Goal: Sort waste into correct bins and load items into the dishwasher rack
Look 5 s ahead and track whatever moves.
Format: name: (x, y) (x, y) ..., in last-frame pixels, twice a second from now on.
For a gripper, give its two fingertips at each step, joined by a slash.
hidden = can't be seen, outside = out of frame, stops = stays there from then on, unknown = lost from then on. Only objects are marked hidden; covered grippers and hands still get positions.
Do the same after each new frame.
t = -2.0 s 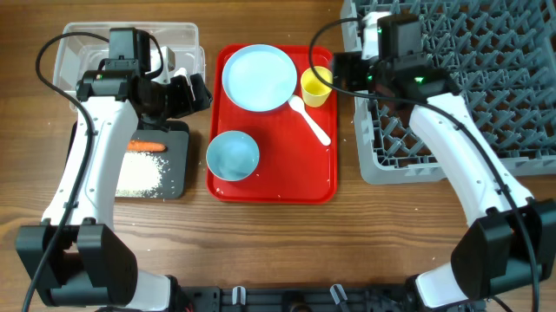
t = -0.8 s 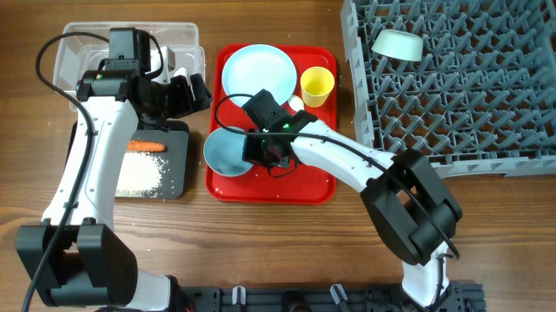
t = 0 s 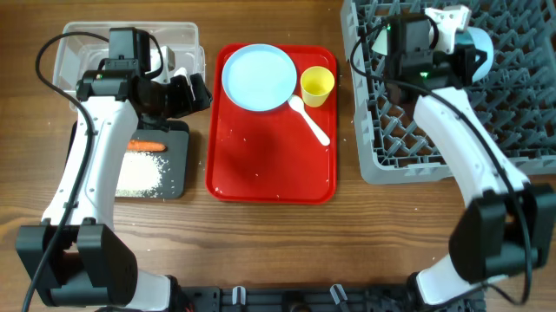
light blue bowl: (474, 54) (441, 82) hidden hidden (407, 112) stops
yellow cup: (317, 86) (317, 86) (317, 86) (317, 86) (317, 86) (317, 86) (297, 82) (289, 43) (303, 50) (305, 50) (311, 57)
robot's left gripper: (172, 112)/(210, 99) (172, 112)/(210, 98) (172, 112)/(210, 98) (173, 113)/(211, 98) (245, 63)/(278, 58) (294, 72)/(310, 74) (285, 84)/(285, 84) (280, 50)/(280, 50) (296, 59)/(296, 59) (296, 65)/(296, 65) (307, 71)/(307, 71)
robot's right gripper: (484, 54)/(484, 54) (439, 74)/(441, 73) (400, 77)/(434, 58) (319, 94)/(361, 77) (381, 86)/(427, 88) (380, 95)/(426, 98) (374, 93)/(419, 95) (315, 87)/(328, 68) (309, 69)/(325, 44) (321, 68)/(332, 44) (322, 82)/(323, 52)

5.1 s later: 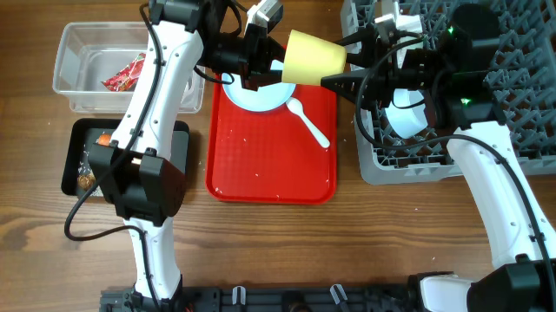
yellow cup: (314, 59) (333, 60) (379, 57) (419, 93) (453, 122) (448, 131) (444, 145) stops
robot's left gripper: (307, 71)/(307, 71) (307, 75)/(308, 73) (262, 85)/(289, 82) (236, 65)/(271, 72) (236, 65)/(271, 72) (236, 65)/(271, 72) (236, 65)/(271, 72) (236, 65)/(271, 72) (194, 71)/(232, 64) (139, 73)/(174, 55) (139, 73)/(174, 54)
robot's right gripper: (322, 81)/(323, 53) (342, 79)/(341, 55) (380, 70)/(393, 68) (424, 91)/(450, 96) (445, 115)/(474, 123) (443, 120)/(469, 130) (435, 119)/(471, 136) (379, 85)/(413, 88) (298, 105)/(322, 98) (297, 112)/(311, 107) (296, 118)/(299, 116)

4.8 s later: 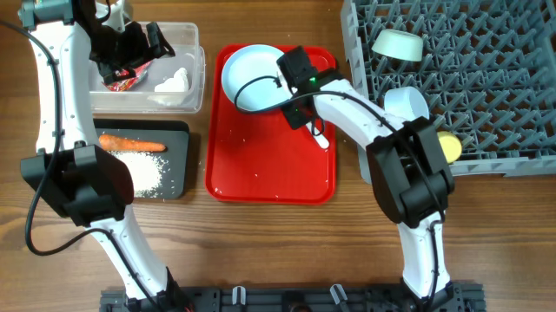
white plastic spoon: (307, 122) (307, 126) (314, 131) (317, 133) (314, 139) (310, 148) (313, 147) (364, 126) (379, 130) (380, 135) hidden
robot's right gripper: (294, 118)/(307, 111) (302, 122)/(304, 121) (324, 93)/(340, 89) (302, 124)/(324, 124) (311, 110)/(316, 110) (303, 134)/(327, 134) (310, 131)/(311, 131) (351, 97)/(353, 96) (368, 99)/(397, 90) (286, 63)/(308, 58) (275, 86)/(287, 90)

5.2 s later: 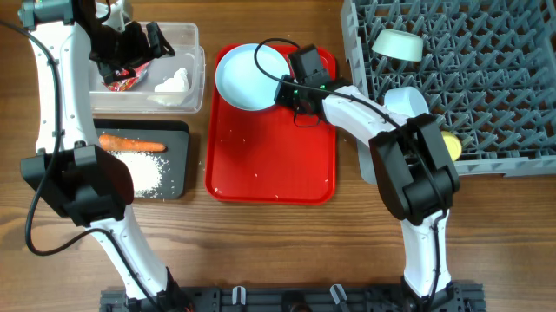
light blue plate: (253, 77) (308, 76) (435, 43) (473, 39) hidden hidden (459, 67) stops
robot's left gripper: (139, 73)/(174, 54) (139, 73)/(174, 54) (139, 73)/(174, 54) (139, 73)/(174, 54) (139, 73)/(174, 54) (139, 73)/(174, 54) (139, 73)/(174, 54) (138, 73)/(174, 54) (138, 73)/(174, 54) (142, 71)/(179, 54) (180, 43)/(239, 61)
robot's right gripper: (278, 94)/(287, 98) (296, 94)/(296, 94) (500, 36)/(500, 36) (501, 31)/(501, 31) (460, 43)/(509, 26) (431, 5)/(506, 8) (442, 76)/(517, 66) (384, 157)/(432, 148) (381, 163)/(428, 155) stops

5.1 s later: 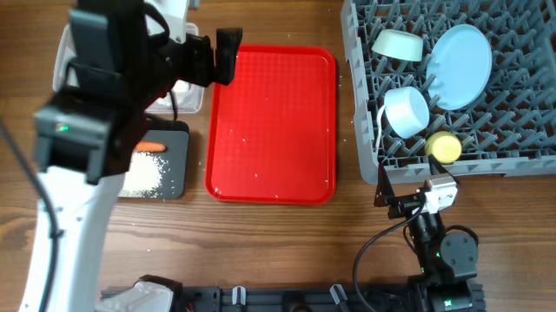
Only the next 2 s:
robot's left gripper: (180, 17)/(238, 33) (163, 145)/(207, 154) (152, 162)/(198, 169) stops

